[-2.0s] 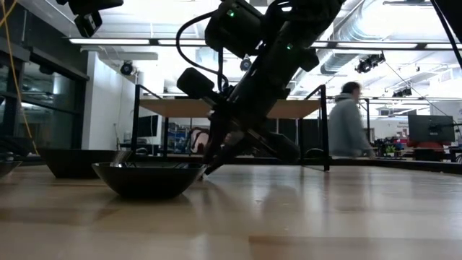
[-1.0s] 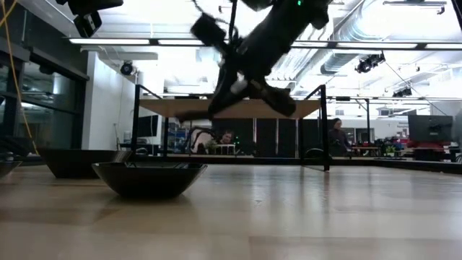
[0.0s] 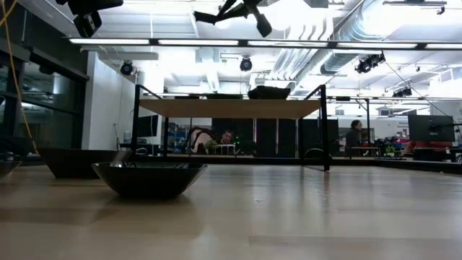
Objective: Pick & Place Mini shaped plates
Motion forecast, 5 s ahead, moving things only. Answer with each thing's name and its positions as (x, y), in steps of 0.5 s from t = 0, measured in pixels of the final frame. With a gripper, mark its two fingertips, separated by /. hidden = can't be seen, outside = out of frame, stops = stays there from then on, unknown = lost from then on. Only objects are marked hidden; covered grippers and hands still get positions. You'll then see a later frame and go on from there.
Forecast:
small black dish: (205, 17) (186, 38) (180, 66) (188, 82) (184, 79) (181, 81) (183, 85) (184, 89) (185, 92) (186, 95) (186, 97)
robot's right gripper: (216, 20)/(216, 20) (199, 38)/(199, 38) (192, 65)/(192, 65) (199, 80)/(199, 80) (196, 78)/(196, 78) (193, 81)/(193, 81) (197, 84)/(197, 84) (197, 88)/(197, 88) (197, 88)/(198, 89) (196, 87)/(199, 90) (193, 76)/(197, 80)

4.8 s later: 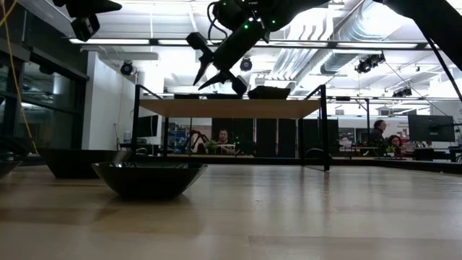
robot's left gripper: (121, 2)/outside (121, 2)/outside (120, 3)/outside (120, 6)/outside (119, 17)/(118, 7) (121, 22)/(121, 13) (119, 27)/(120, 18) (119, 27)/(119, 19) (114, 34)/(115, 25) (107, 45)/(108, 37) (107, 45)/(108, 37)
robot's right gripper: (195, 84)/(199, 87) (193, 56)/(196, 60) (193, 13)/(196, 19) outside outside outside outside (242, 37)/(253, 49) (223, 107)/(256, 122) (188, 127)/(230, 144) (189, 168)/(233, 183)

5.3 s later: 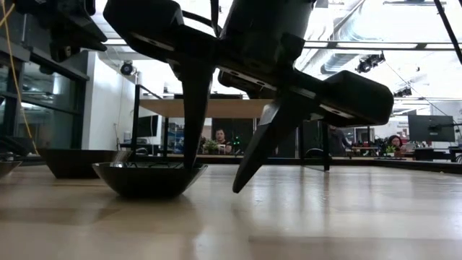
glossy black rounded dish: (149, 179) (152, 178) (147, 175) (145, 132) (164, 67) (178, 39) (179, 33) (183, 37) (188, 43) (187, 41) (197, 27)
robot's left gripper: (107, 45)/(108, 37) (107, 45)/(108, 37) (107, 45)/(108, 37) (107, 44)/(107, 37) (105, 42)/(105, 34) (104, 37)/(103, 28) (107, 19)/(105, 8) (122, 25)/(120, 15) (118, 12)/outside (134, 51)/(130, 33) (163, 40)/(168, 29)
robot's right gripper: (190, 171)/(232, 186) (202, 175)/(219, 181) (199, 173)/(200, 173) (193, 125)/(193, 125) (197, 61)/(197, 62) (210, 35)/(210, 35) (211, 35)/(211, 35) (215, 38)/(215, 38) (220, 44)/(220, 44) (213, 43)/(213, 43) (224, 33)/(224, 33)

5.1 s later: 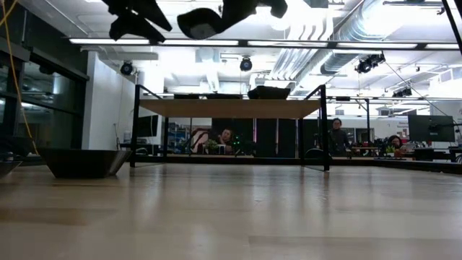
glossy black rounded dish: (200, 23) (194, 13) (193, 11) (192, 10) (191, 12) (191, 15) (192, 18) (193, 17) (204, 41) (213, 56) (219, 55)
robot's left gripper: (166, 38)/(172, 27) (174, 22)/(181, 11) (174, 18)/(182, 7) (173, 19)/(181, 8) (177, 14)/(177, 13) (176, 14)/(176, 14) (177, 13)/(177, 13) (178, 19)/(178, 19) (188, 50)/(188, 50) (199, 59)/(199, 59) (209, 54)/(209, 54)
robot's right gripper: (224, 29)/(224, 29) (218, 17)/(218, 17) (216, 17)/(216, 17) (215, 15)/(215, 15) (215, 16)/(215, 16) (211, 18)/(211, 18) (197, 19)/(211, 25) (233, 18)/(247, 23) (282, 8)/(295, 12) (302, 1)/(314, 5) (313, 3)/(324, 4)

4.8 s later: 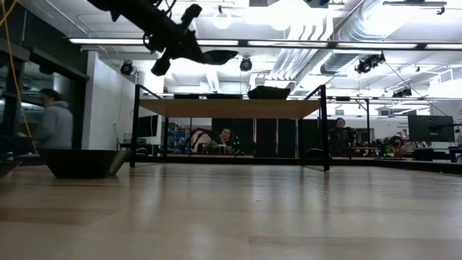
glossy black rounded dish: (217, 57) (222, 54) (230, 60) (224, 68) (223, 80) (220, 84) (222, 88) (224, 90) stops
robot's left gripper: (204, 60)/(204, 60) (213, 58)/(213, 58) (221, 66)/(221, 66) (217, 70)/(217, 70) (217, 82)/(217, 82) (214, 86)/(214, 86) (214, 89)/(214, 89) (216, 94)/(216, 94) (218, 94)/(219, 94) (220, 89)/(221, 85) (220, 87)/(221, 82)
robot's right gripper: (309, 4)/(321, 6) (315, 2)/(326, 3) (315, 2)/(327, 4) (315, 3)/(327, 4) (315, 3)/(327, 4) (316, 3)/(327, 4) (316, 3)/(327, 4) (317, 3)/(328, 4) (317, 3)/(328, 4) (320, 5)/(331, 5) (321, 5)/(333, 6)

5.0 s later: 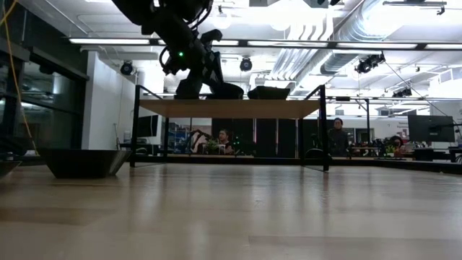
robot's left gripper: (220, 87)/(221, 82) (216, 82)/(218, 77) (219, 82)/(221, 78) (222, 57)/(225, 52) (205, 30)/(209, 24) (164, 44)/(168, 38) (108, 70)/(114, 67) (72, 103)/(81, 100) (63, 129)/(77, 125) (54, 153)/(76, 151) (60, 156)/(71, 155)
robot's right gripper: (321, 5)/(332, 6) (323, 4)/(334, 5) (323, 4)/(334, 5) (323, 4)/(334, 5) (322, 5)/(334, 6) (322, 5)/(334, 8) outside/(336, 1) outside stops

